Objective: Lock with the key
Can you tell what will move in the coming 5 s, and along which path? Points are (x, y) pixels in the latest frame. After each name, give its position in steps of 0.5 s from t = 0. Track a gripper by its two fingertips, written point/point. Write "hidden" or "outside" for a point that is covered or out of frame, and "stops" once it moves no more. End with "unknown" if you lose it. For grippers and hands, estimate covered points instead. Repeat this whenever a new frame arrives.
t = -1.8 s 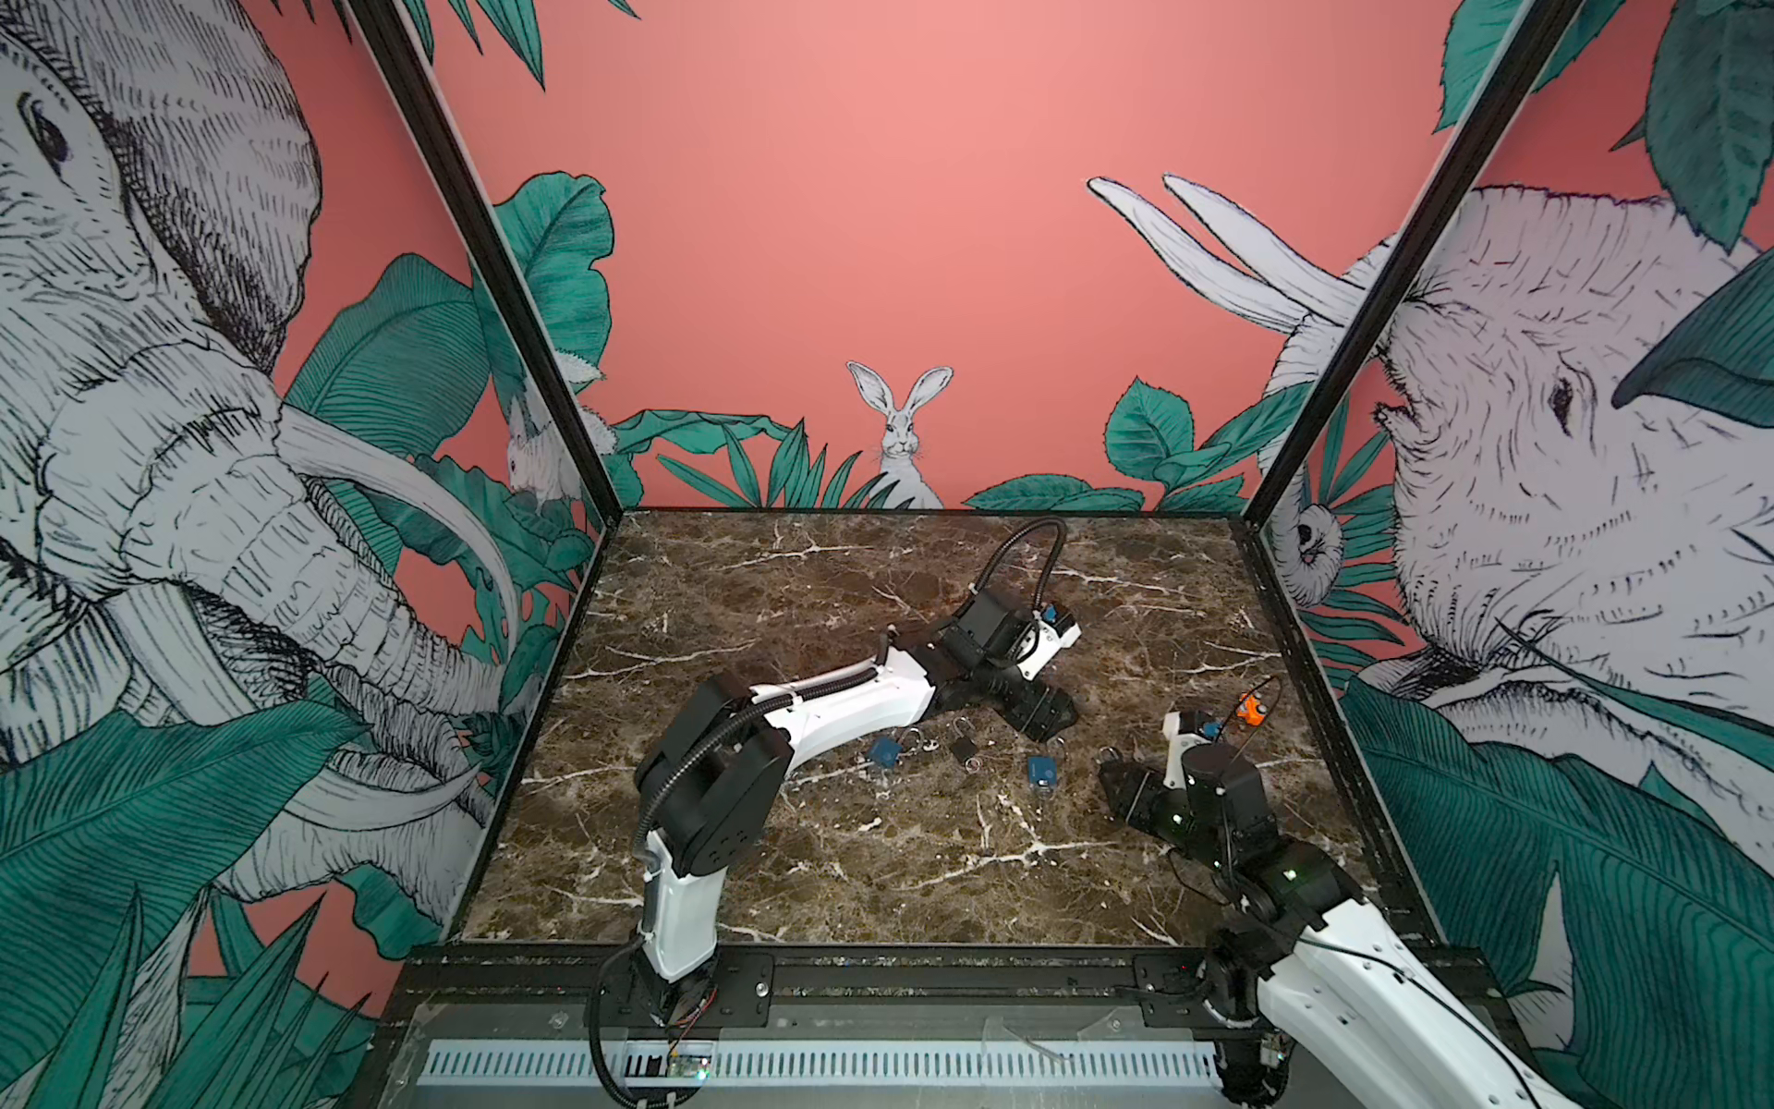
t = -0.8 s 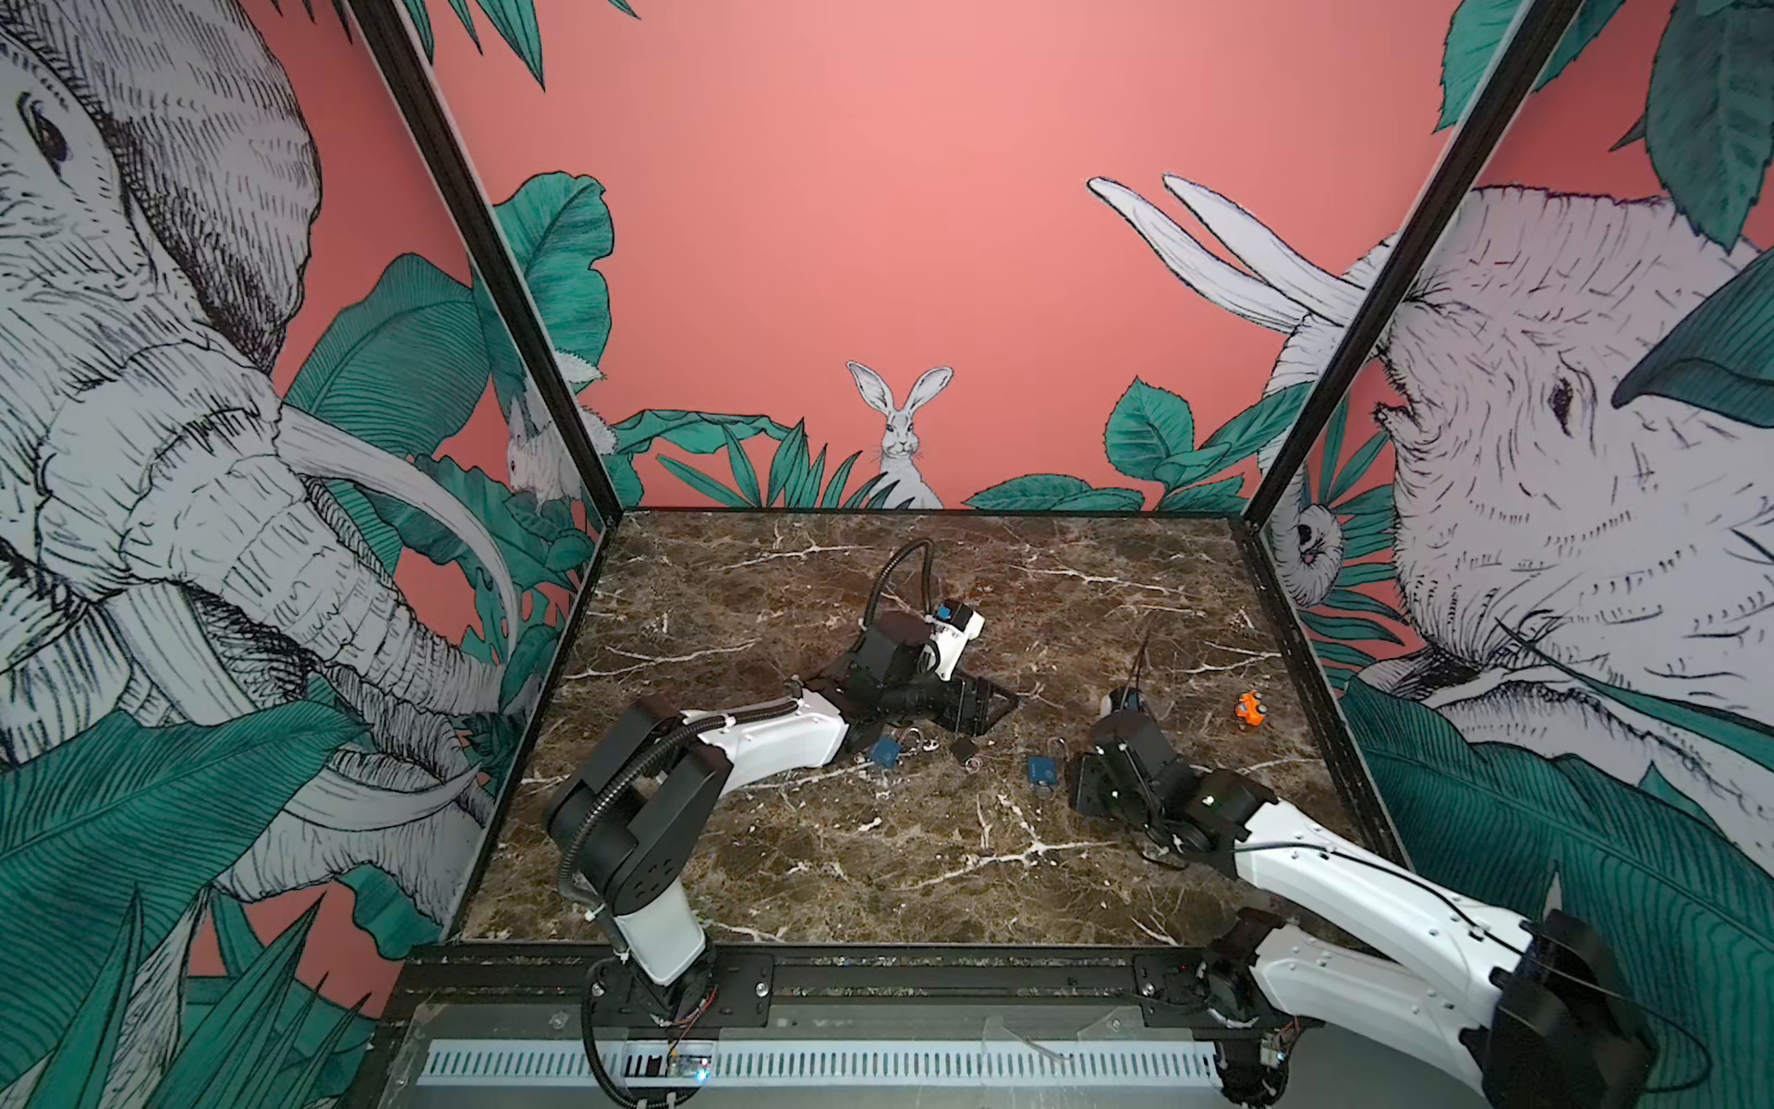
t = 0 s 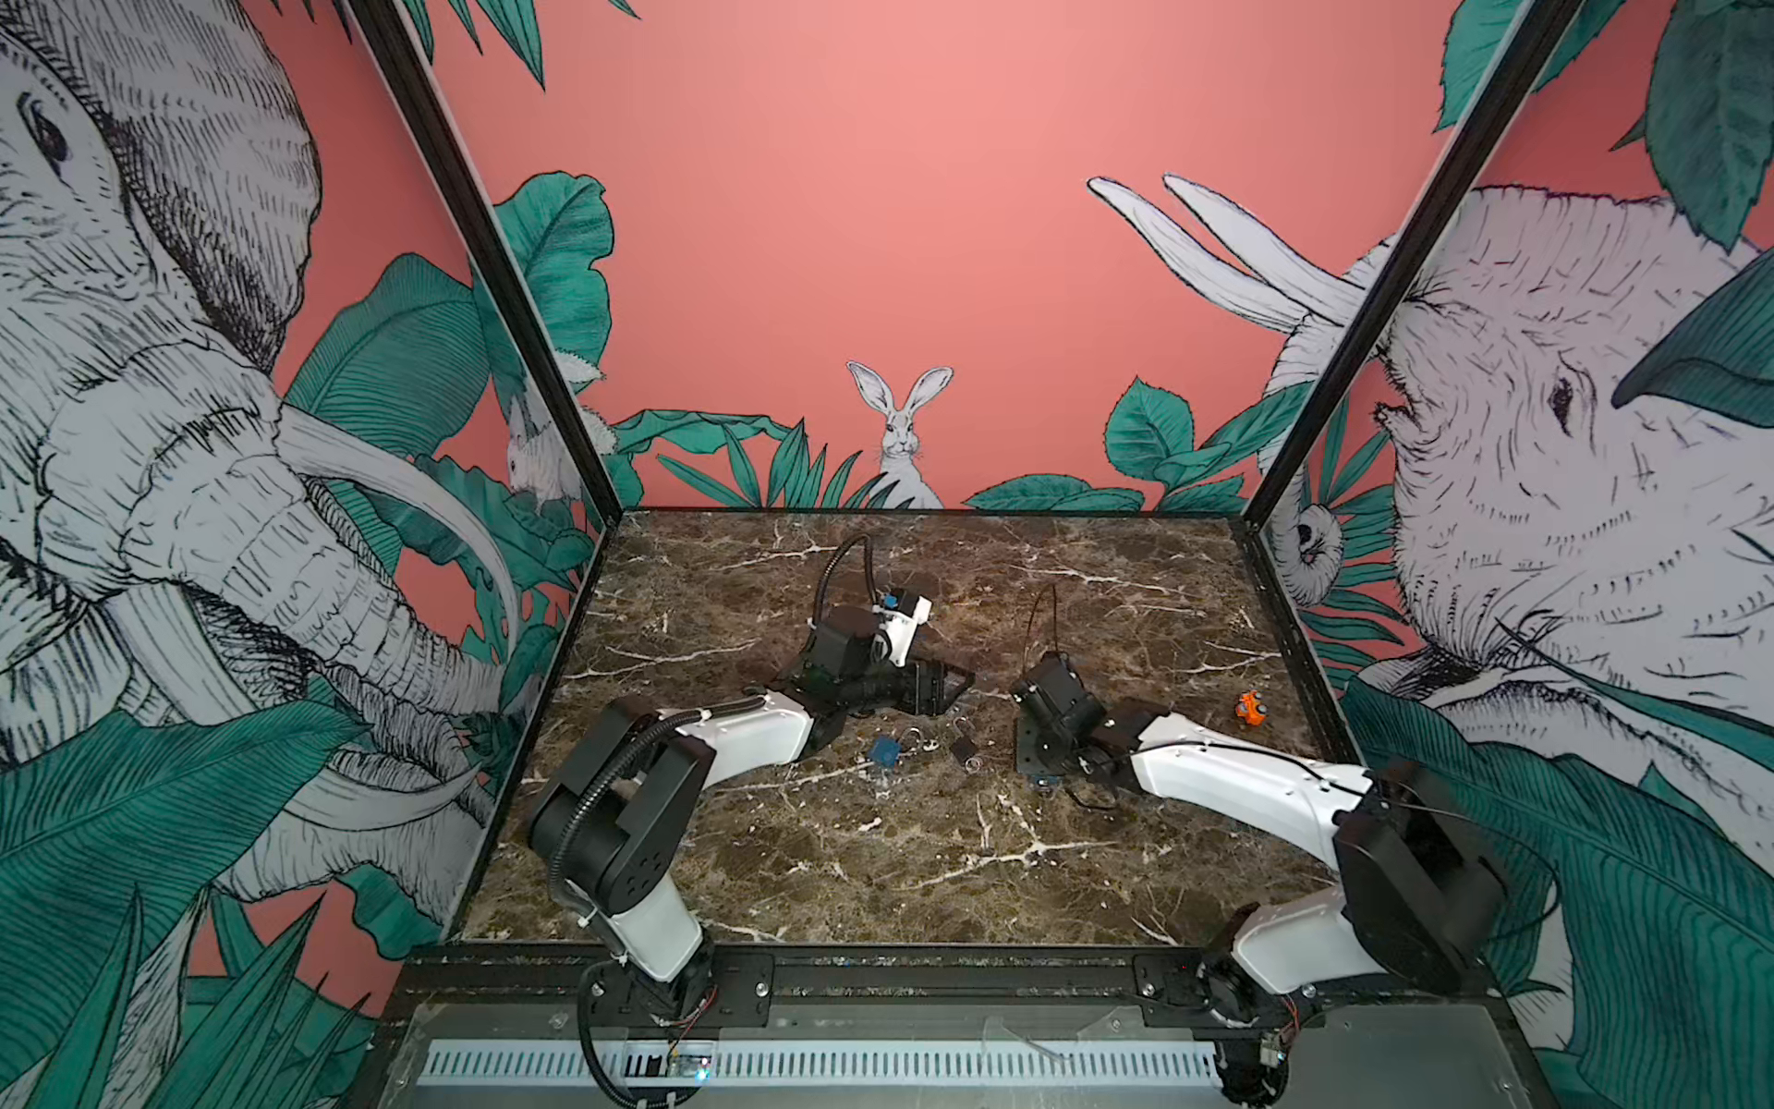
robot's left gripper: (936, 669)/(971, 677) (928, 662)/(962, 670) (924, 658)/(959, 664) (925, 659)/(959, 666) (927, 666)/(961, 671) (934, 671)/(966, 676) (943, 678)/(975, 684) (943, 681)/(975, 686) (946, 697)/(976, 701) (967, 703)/(996, 706) (977, 703)/(1004, 705)

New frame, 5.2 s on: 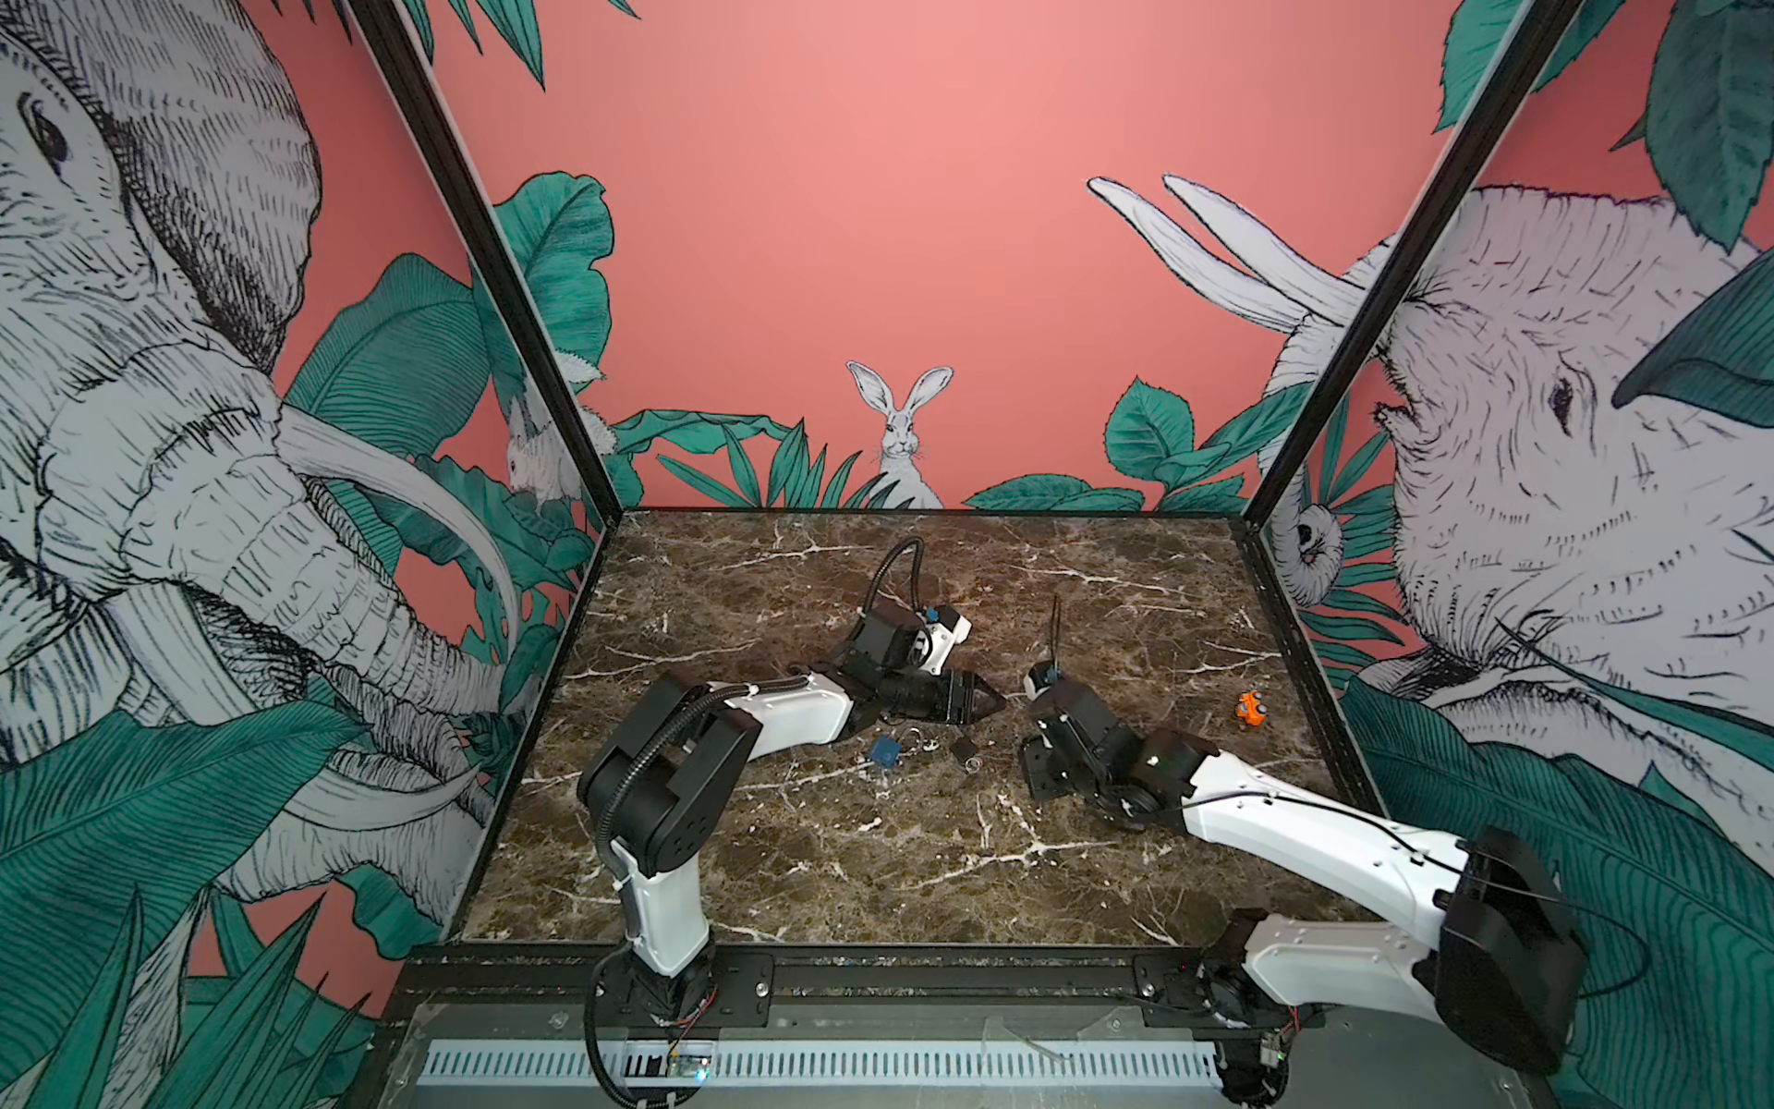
blue padlock with key: hidden hidden (1020, 762) (1018, 760) (1018, 756) (1022, 747) (1026, 721) (1037, 688) stops
robot's left gripper: (978, 705)/(1005, 706) (1000, 711)/(1025, 712) (1014, 726)/(1032, 726) (1037, 724)/(1040, 724) (1045, 718)/(1047, 718) (1040, 712)/(1041, 712) (1036, 682)/(1037, 682) (1035, 652)/(1036, 650) (1046, 656)/(1046, 654) (1047, 658)/(1048, 657) (1033, 666)/(1049, 636)
robot's right gripper: (1020, 754)/(1042, 750) (1009, 759)/(1029, 752) (1005, 762)/(1024, 755) (1005, 762)/(1024, 754) (1010, 756)/(1030, 748) (1009, 735)/(1038, 727) (1048, 713)/(1077, 709) (1052, 712)/(1073, 701) (1048, 700)/(1068, 688) (1041, 702)/(1049, 696) (1046, 697)/(1051, 695)

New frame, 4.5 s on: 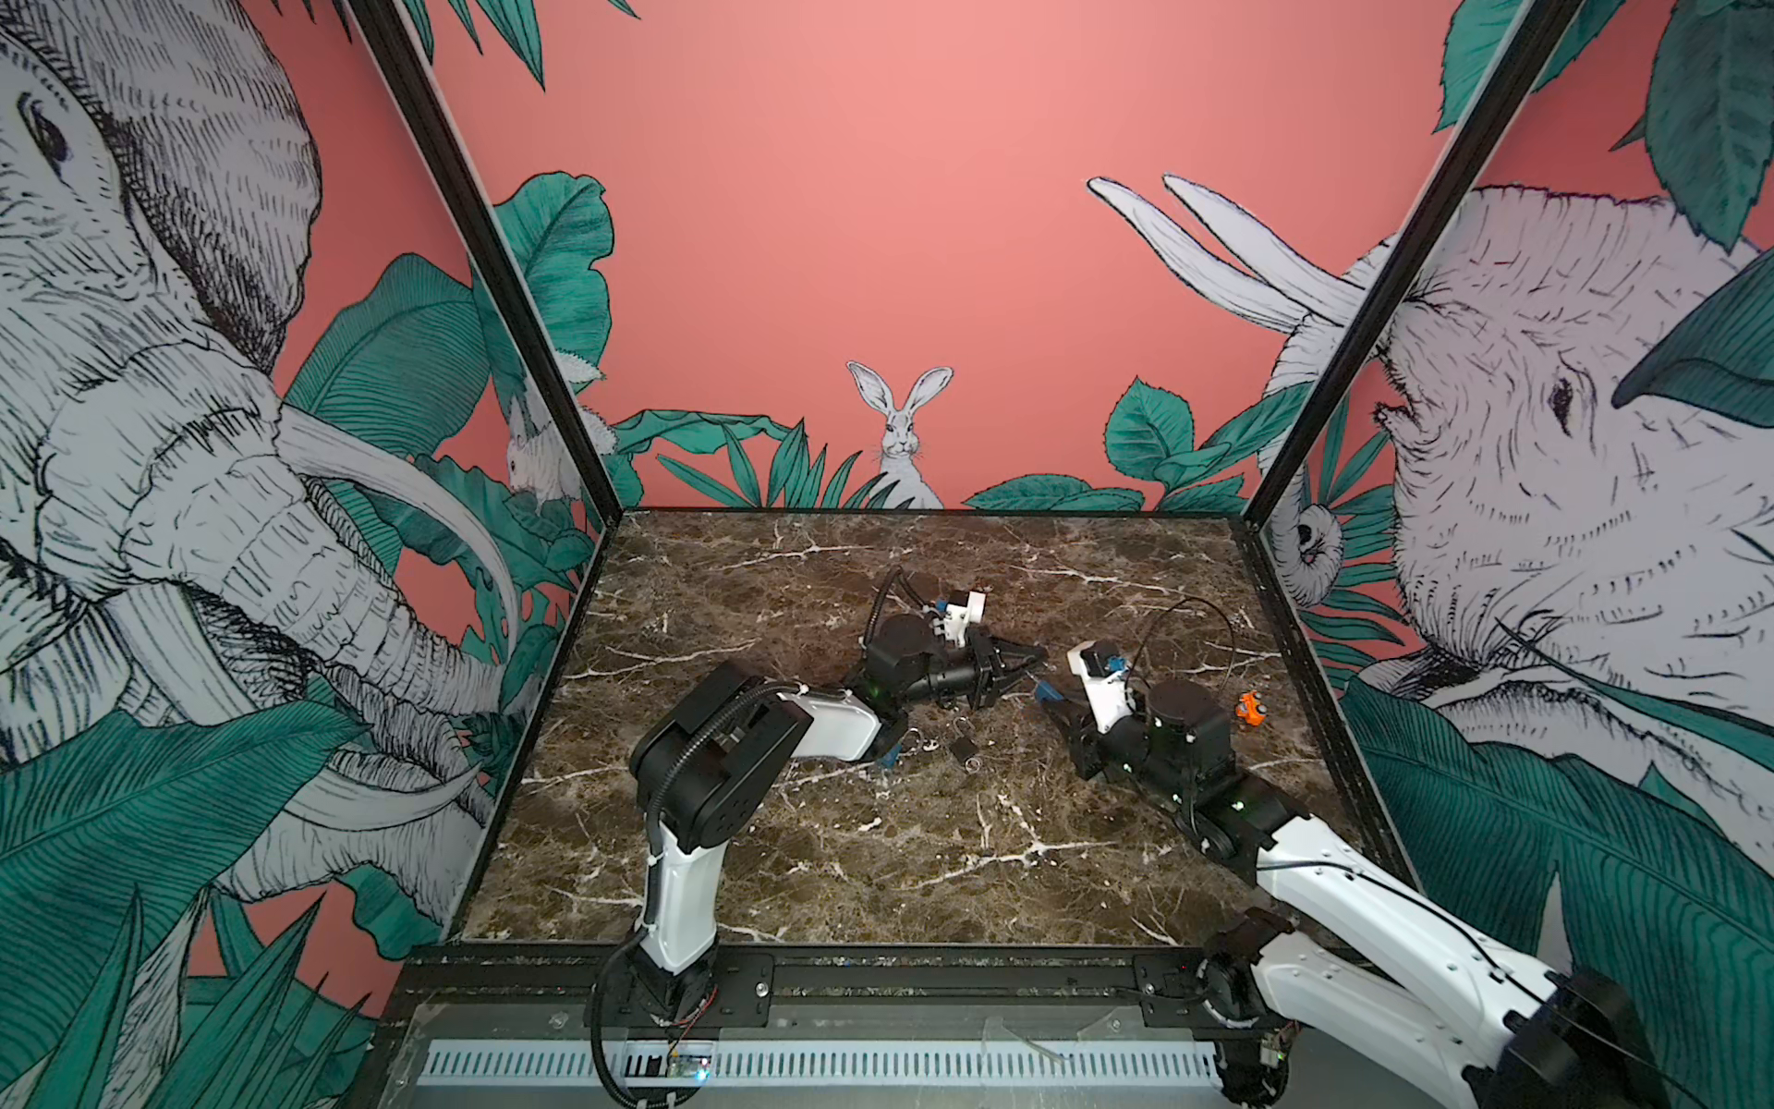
blue padlock with key: (1045, 690) (1048, 688) (1052, 734) (1048, 749) (1043, 737) (1044, 731) (1055, 723) (1062, 718) stops
robot's left gripper: (1047, 658)/(1048, 657) (1033, 666)/(1049, 636) (956, 600)/(1007, 617) (982, 643)/(1012, 675) (1011, 662)/(1022, 687) (1048, 695)/(1052, 710) stops
robot's right gripper: (1041, 702)/(1049, 696) (1046, 697)/(1051, 695) (1058, 743)/(1061, 743) (1054, 747)/(1056, 748) (1051, 741)/(1052, 743) (1052, 734)/(1053, 736) (1064, 723)/(1065, 725) (1071, 718)/(1072, 719) stops

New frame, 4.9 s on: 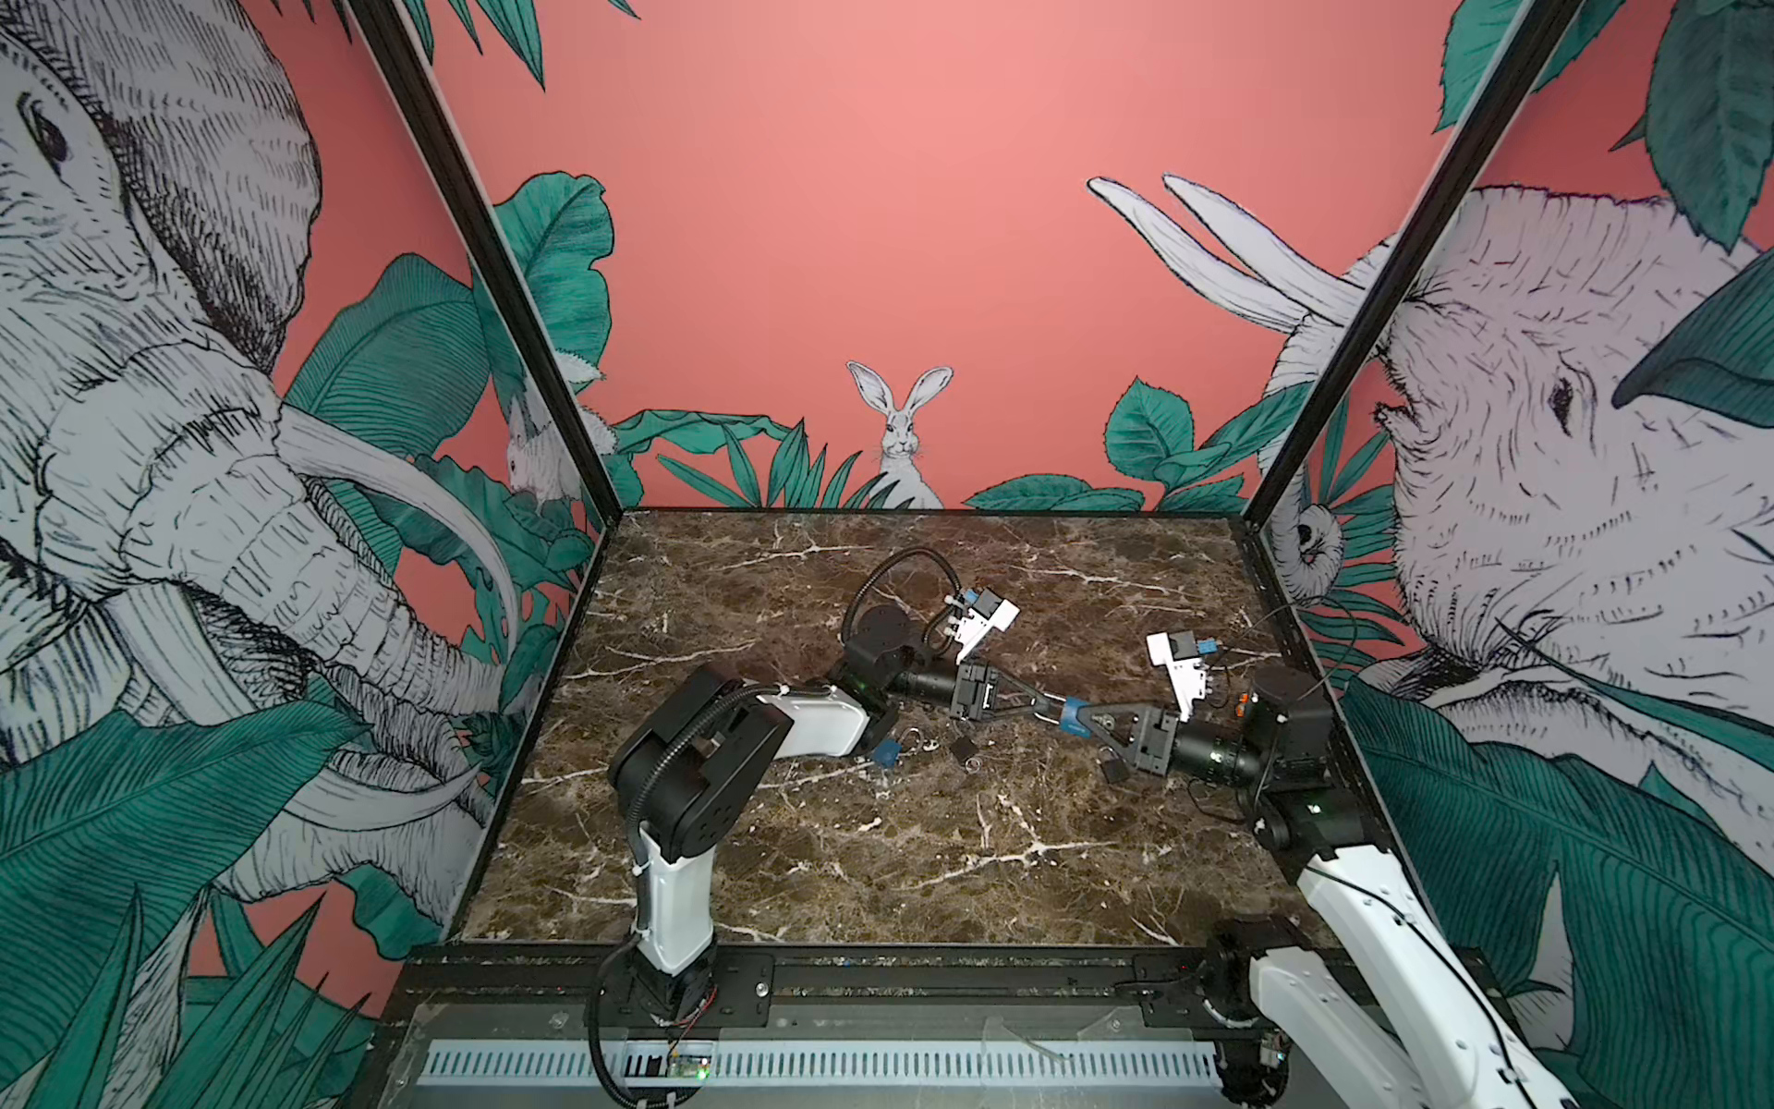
robot's left gripper: (1049, 707)/(1049, 707) (1054, 708)/(1055, 708) (1058, 702)/(1058, 702) (1058, 698)/(1059, 698) (1068, 694)/(1073, 703) (1059, 677)/(1062, 687) (1060, 676)/(1060, 686) (1062, 684)/(1062, 691) (1084, 697)/(1083, 701) stops

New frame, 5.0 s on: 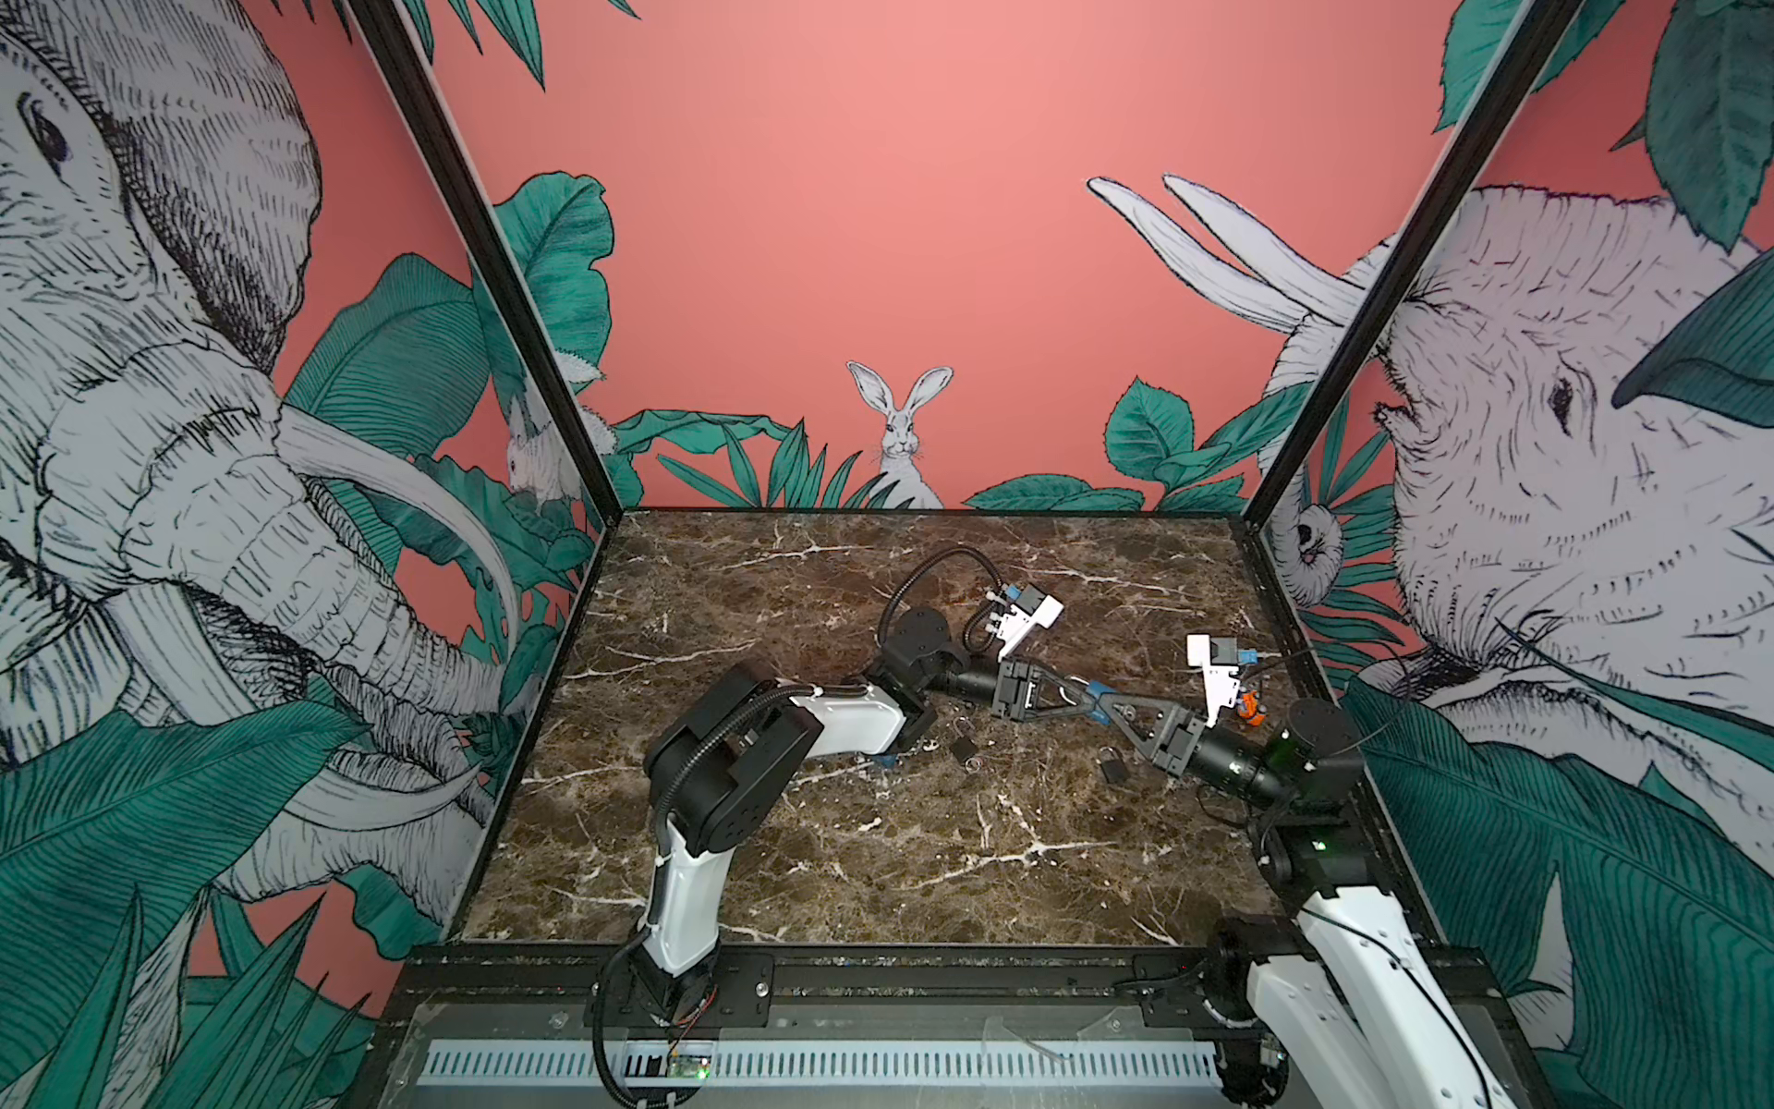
robot's left gripper: (1094, 704)/(1094, 706) (1095, 712)/(1095, 713) (1077, 698)/(1077, 699) (1077, 697)/(1077, 698) (1080, 700)/(1079, 701) (1085, 694)/(1084, 694) (1085, 695)/(1085, 695) (1086, 694)/(1086, 695) (1084, 692)/(1084, 693) (1076, 688)/(1076, 689) (1061, 682)/(1063, 683)

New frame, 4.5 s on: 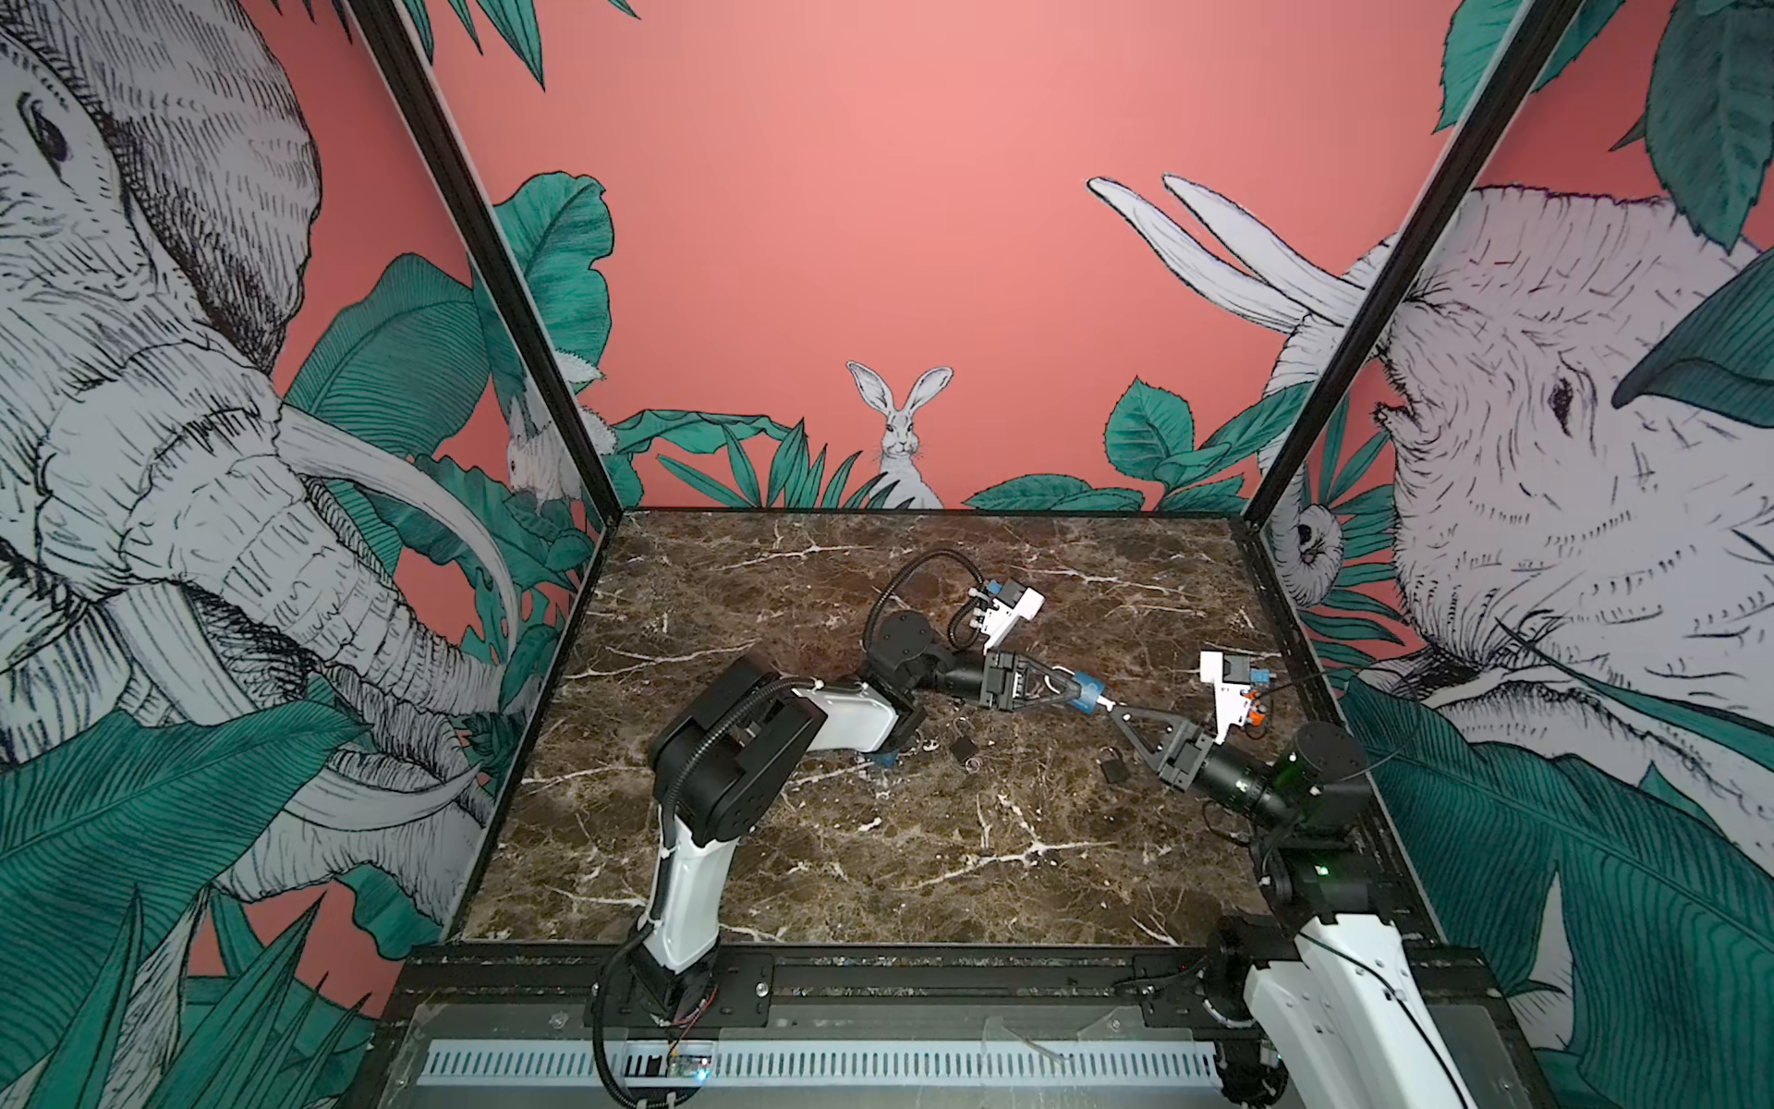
blue padlock with key: (1081, 690) (1077, 726) (1072, 762) (1059, 781) stops
robot's left gripper: (1076, 688)/(1076, 689) (1061, 682)/(1063, 683) (1060, 726)/(1063, 730) (1058, 775)/(1060, 778) (1059, 778)/(1062, 781) (1058, 782)/(1060, 785) (1052, 771)/(1059, 779) (1043, 754)/(1053, 765) (1037, 728)/(1054, 748) (1019, 672)/(1046, 696) (983, 658)/(1021, 676)
robot's right gripper: (1112, 711)/(1112, 711) (1128, 722)/(1128, 722) (1135, 756)/(1135, 756) (1124, 753)/(1124, 753) (1108, 748)/(1108, 748) (1094, 747)/(1094, 747) (1085, 750)/(1085, 750) (1080, 757)/(1080, 757) stops

